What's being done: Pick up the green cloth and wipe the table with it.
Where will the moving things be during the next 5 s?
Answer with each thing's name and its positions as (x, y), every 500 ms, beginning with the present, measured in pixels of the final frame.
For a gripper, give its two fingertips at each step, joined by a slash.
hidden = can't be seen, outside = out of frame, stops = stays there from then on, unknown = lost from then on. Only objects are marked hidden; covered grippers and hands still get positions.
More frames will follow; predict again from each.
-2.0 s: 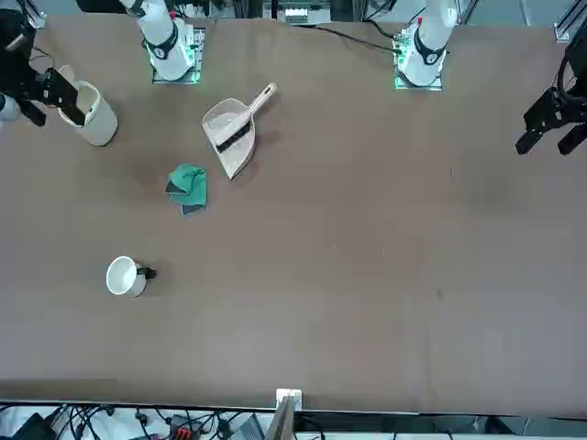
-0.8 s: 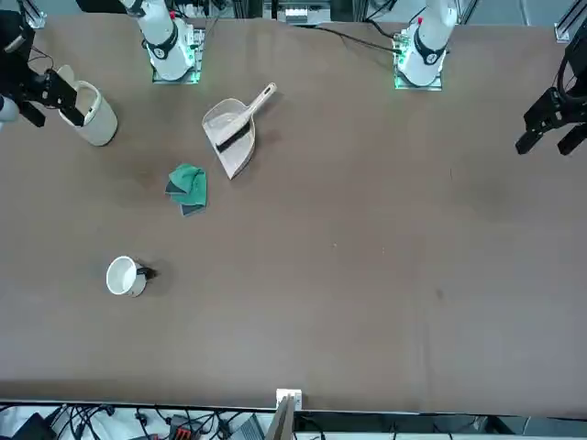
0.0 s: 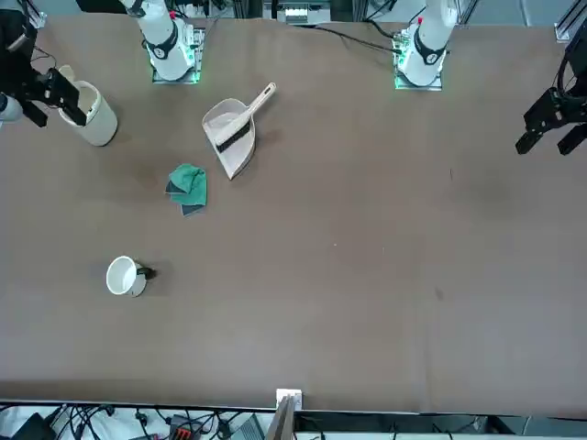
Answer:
left gripper: (44, 126)/(83, 124) (45, 126)/(85, 124) (72, 139)/(109, 136) (105, 154)/(139, 151) (153, 171)/(177, 168) (173, 174)/(193, 171) (180, 176)/(198, 172) (183, 178)/(200, 174) (184, 178)/(201, 175) (186, 179)/(202, 176) (194, 179)/(197, 178)

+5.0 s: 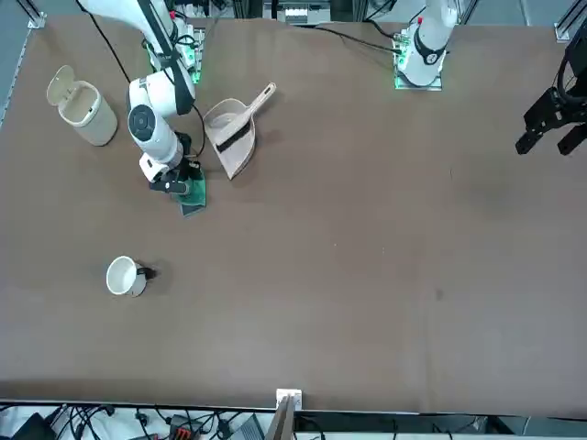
green cloth: (190, 190) (190, 194) (187, 179) (147, 166) (129, 170) (136, 176) (154, 179) (173, 180) (176, 181) (153, 176) (125, 175)
left gripper: (194, 179)/(197, 178) (192, 181)/(195, 180) (182, 166)/(186, 165) (144, 157)/(148, 156) (125, 163)/(128, 162) (135, 173)/(139, 172) (160, 179)/(163, 178) (182, 182)/(185, 181) (182, 182)/(186, 181) (149, 180)/(152, 178) (120, 175)/(122, 173)

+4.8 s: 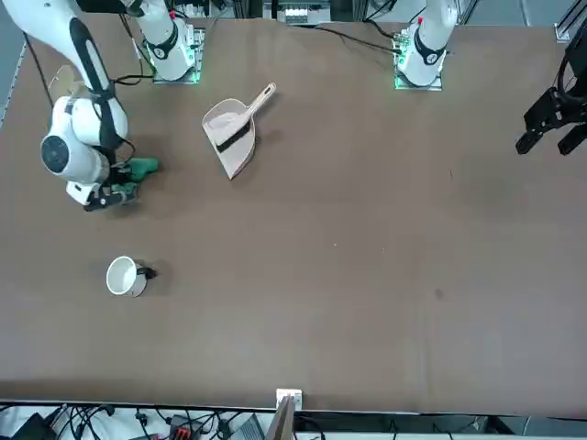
green cloth: (133, 176) (117, 174) (149, 174) (180, 174) (179, 179) (158, 179) (142, 190) (159, 189) (176, 188) (187, 190) (194, 195)
left gripper: (127, 177)/(130, 175) (112, 173)/(115, 171) (150, 177)/(153, 175) (189, 181)/(192, 179) (182, 184)/(185, 182) (148, 189)/(150, 186) (127, 195)/(129, 192) (153, 192)/(155, 189) (178, 189)/(180, 187) (187, 186)/(188, 183) (188, 186)/(189, 183)

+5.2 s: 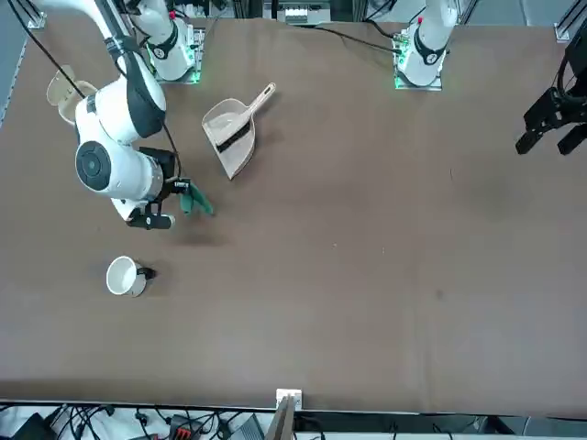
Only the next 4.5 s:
green cloth: (194, 199) (206, 201) (217, 204) (222, 200) stops
left gripper: (189, 189)/(190, 185) (201, 190)/(202, 187) (213, 192)/(214, 188) (220, 194)/(222, 189) (223, 197)/(226, 191) (196, 201)/(198, 192) (138, 187)/(138, 174) (96, 173)/(112, 164) (54, 160)/(86, 154) (33, 153)/(72, 148)

